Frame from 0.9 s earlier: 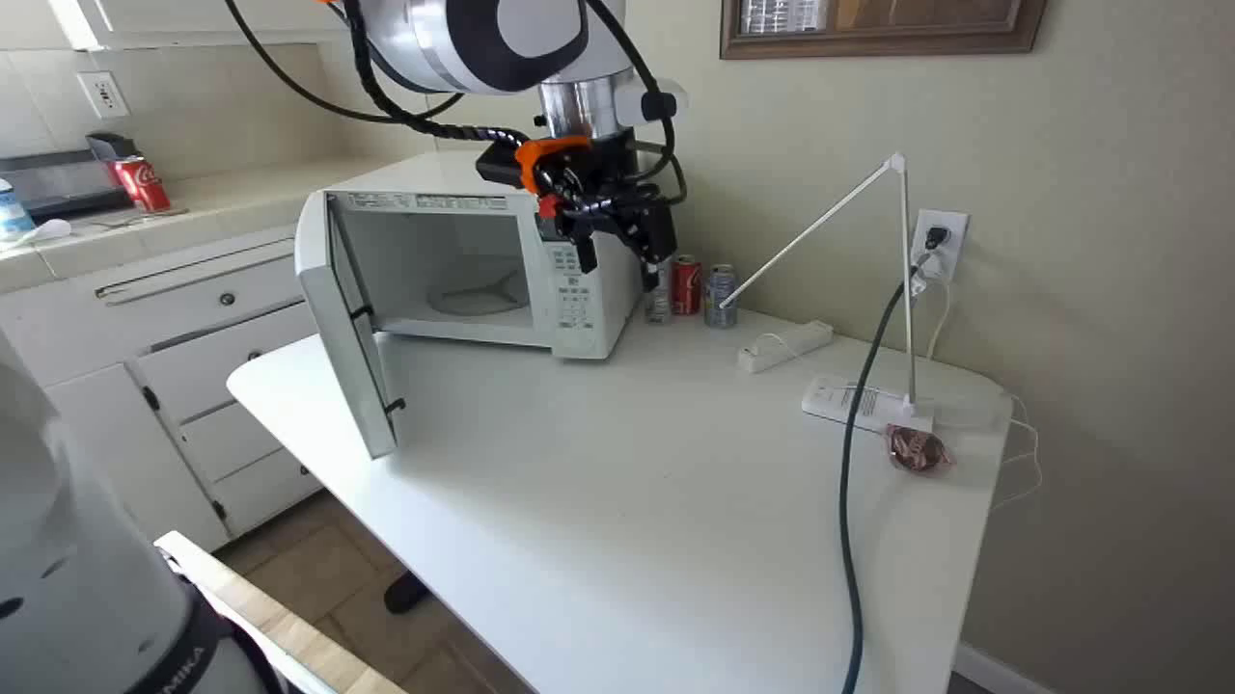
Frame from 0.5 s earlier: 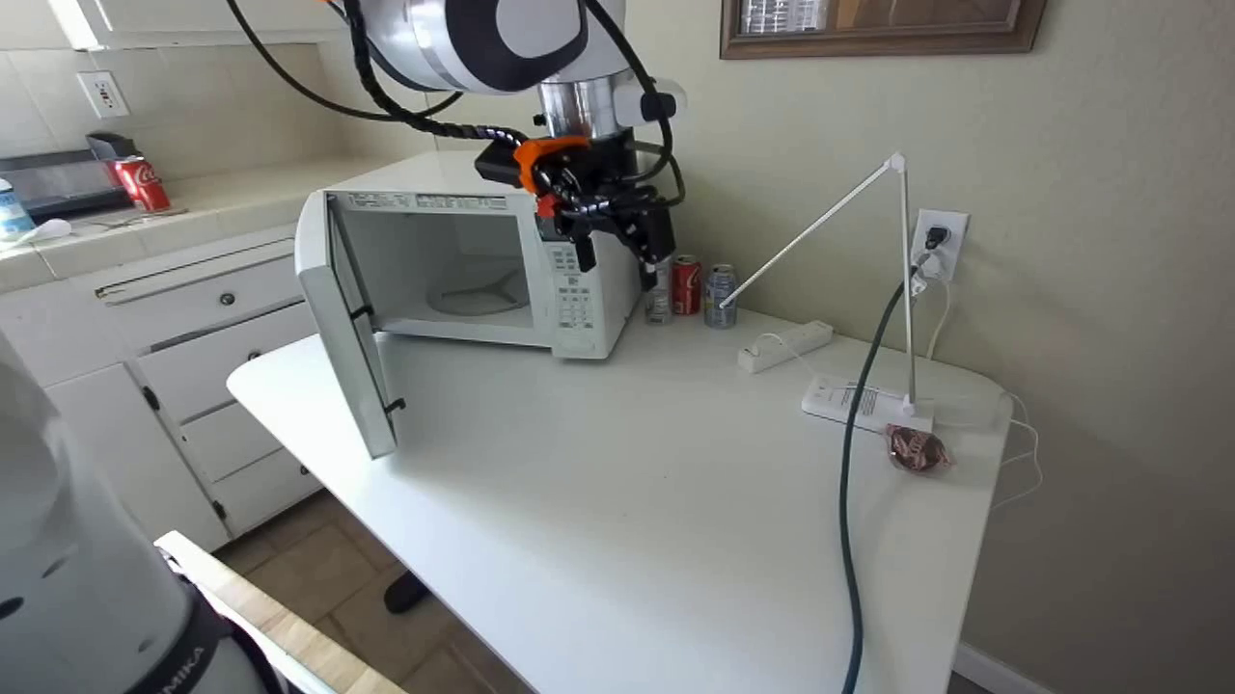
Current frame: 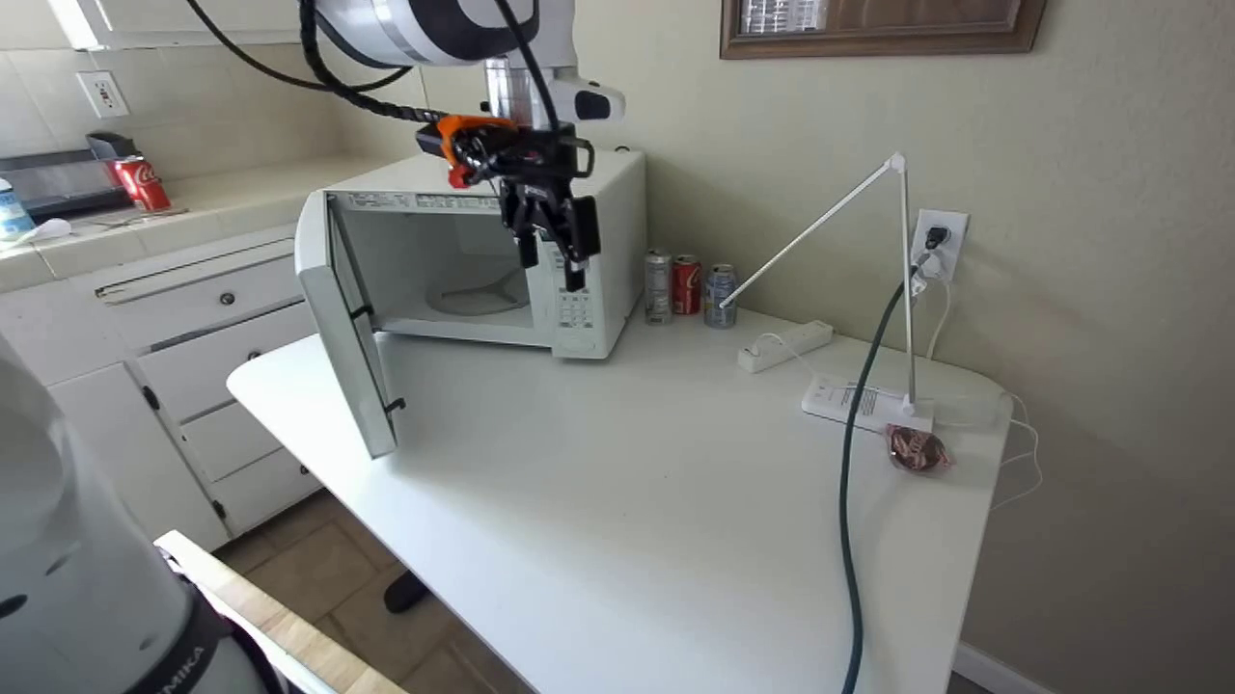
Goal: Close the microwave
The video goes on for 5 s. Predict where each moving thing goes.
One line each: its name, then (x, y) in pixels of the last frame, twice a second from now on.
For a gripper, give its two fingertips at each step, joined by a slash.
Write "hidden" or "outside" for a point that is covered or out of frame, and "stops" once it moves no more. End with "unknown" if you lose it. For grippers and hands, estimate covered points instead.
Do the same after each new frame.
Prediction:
white microwave door: (342, 312) (342, 312) (342, 312) (342, 312) (342, 312) (342, 312) (342, 312) (342, 312) (342, 312) (351, 310) (375, 304)
gripper: (576, 289)/(532, 269) (458, 244)/(429, 217) (366, 220)/(340, 186) (328, 228)/(302, 195) (331, 228)/(304, 194) (283, 226)/(261, 193) (240, 238)/(235, 225) (236, 248)/(236, 248) (254, 269)/(253, 268) (301, 288)/(300, 287) (361, 278)/(361, 278)

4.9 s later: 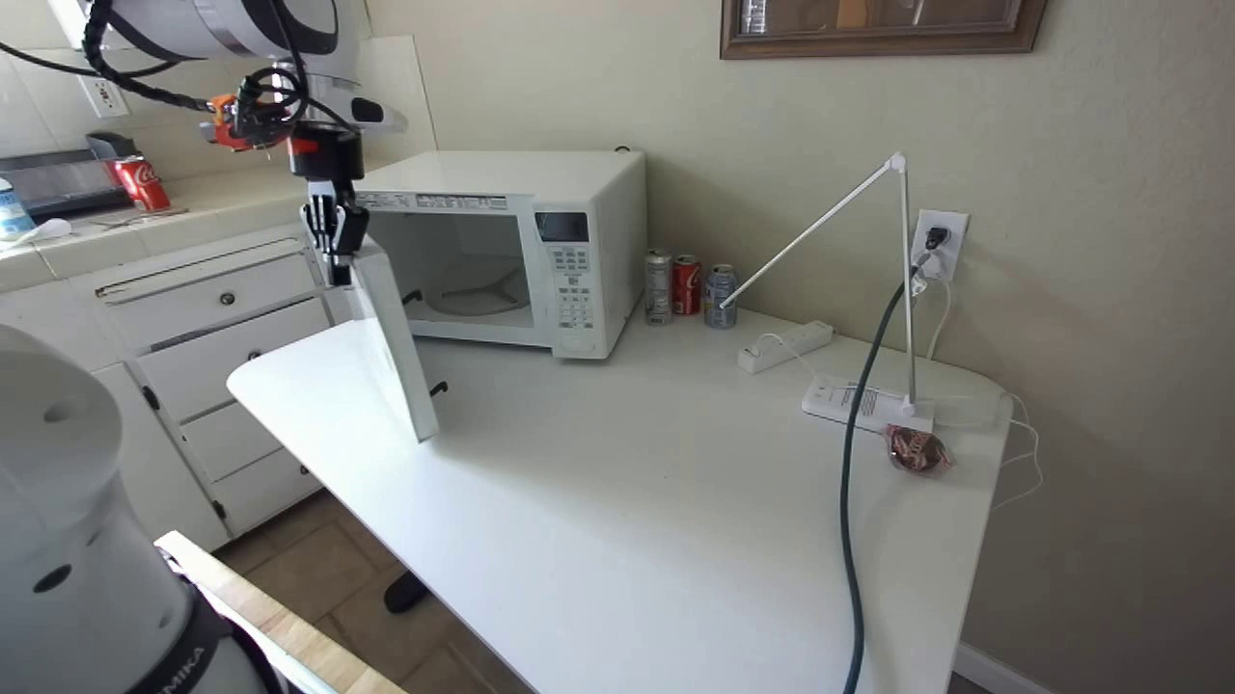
white microwave door: (367, 307) (396, 297) (398, 296) (406, 292) (425, 284) (435, 277) stops
gripper: (344, 285)/(343, 284) (413, 266)/(413, 266) (414, 266)/(414, 266) (432, 265)/(431, 265) (480, 238)/(480, 238) (510, 231)/(509, 232) (515, 228)/(514, 228) (514, 228)/(514, 228) (489, 268)/(489, 268) (450, 279)/(449, 279) (463, 203)/(439, 203)

